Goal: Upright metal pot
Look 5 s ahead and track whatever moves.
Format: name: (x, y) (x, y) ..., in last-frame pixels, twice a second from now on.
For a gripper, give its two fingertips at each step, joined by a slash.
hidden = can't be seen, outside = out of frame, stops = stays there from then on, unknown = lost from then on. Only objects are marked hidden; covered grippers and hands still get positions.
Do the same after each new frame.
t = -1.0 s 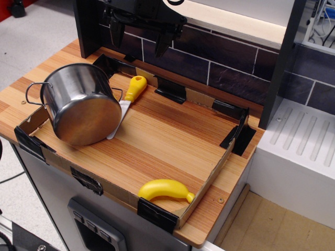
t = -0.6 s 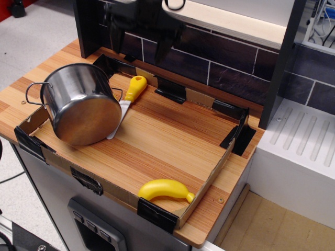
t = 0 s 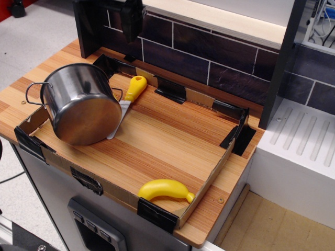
metal pot: (81, 104) (81, 104) (81, 104) (80, 104) (79, 104) (68, 107) (60, 107) (65, 94) (71, 82) (119, 83) (153, 95)
black robot gripper: (94, 31)/(131, 42) (69, 34)/(98, 35) (60, 56)/(84, 58) (66, 77)/(88, 75) (74, 86)/(96, 86) (81, 88)/(98, 90) (87, 90)/(96, 93) (91, 78)/(99, 81) (94, 67)/(102, 69) (144, 76)/(151, 78) (180, 90)/(186, 92)

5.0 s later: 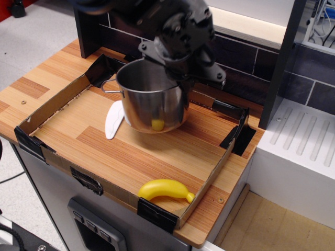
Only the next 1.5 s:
metal pot: (153, 95) (152, 105) (157, 110) (157, 110)
black robot gripper: (180, 90)/(186, 92) (174, 98)/(189, 101) (171, 97)/(200, 102) (154, 55)/(202, 53)

